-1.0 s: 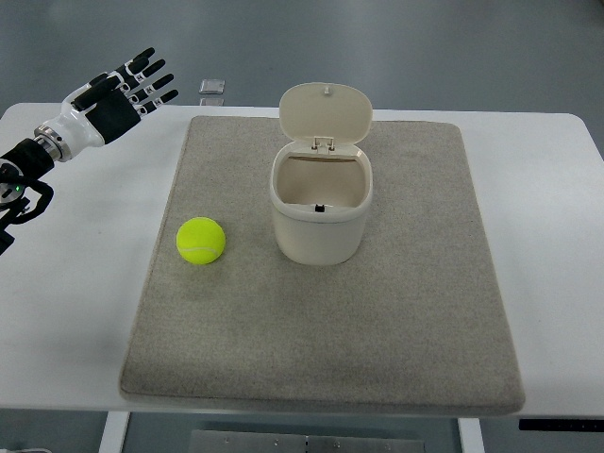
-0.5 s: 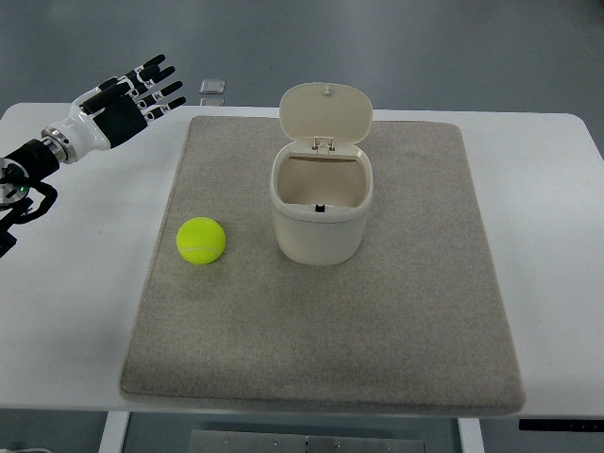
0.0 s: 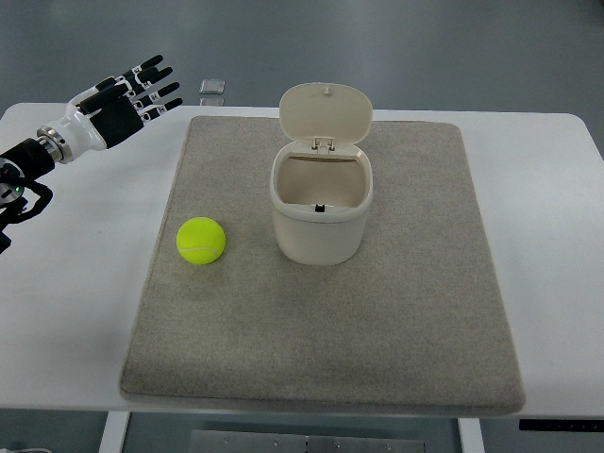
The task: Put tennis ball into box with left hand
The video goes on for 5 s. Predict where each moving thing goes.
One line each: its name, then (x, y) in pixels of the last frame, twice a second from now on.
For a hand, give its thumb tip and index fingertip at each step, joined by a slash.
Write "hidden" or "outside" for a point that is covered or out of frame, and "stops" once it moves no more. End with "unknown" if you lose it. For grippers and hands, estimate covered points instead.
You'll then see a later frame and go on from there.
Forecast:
yellow tennis ball: (201, 241) (201, 241) (201, 241) (201, 241) (201, 241) (201, 241) (201, 241) (197, 228) (192, 192) (226, 177) (272, 168)
left robot hand: (126, 88)/(161, 58) (140, 90)/(147, 49) (143, 113)/(149, 53) (146, 164)/(174, 100) (155, 223)/(206, 167) (168, 264)/(235, 216) (178, 266)/(240, 228) (180, 250)/(227, 225) (175, 215)/(224, 189) (207, 198)/(259, 176) (251, 188)/(306, 170)

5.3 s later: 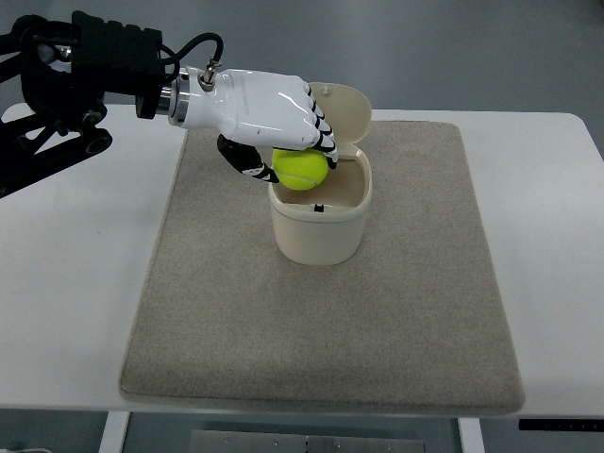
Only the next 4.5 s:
yellow tennis ball: (300, 163) (309, 174) (320, 194) (333, 206) (339, 207) stops
left robot hand: (277, 181)/(334, 167) (283, 190)/(346, 173) (266, 193)/(342, 174) (198, 195)/(283, 155) (177, 167)/(240, 88) (179, 135)/(223, 53) (167, 116)/(210, 55) (155, 98)/(196, 58) (125, 107)/(167, 81) (115, 97)/(163, 74)

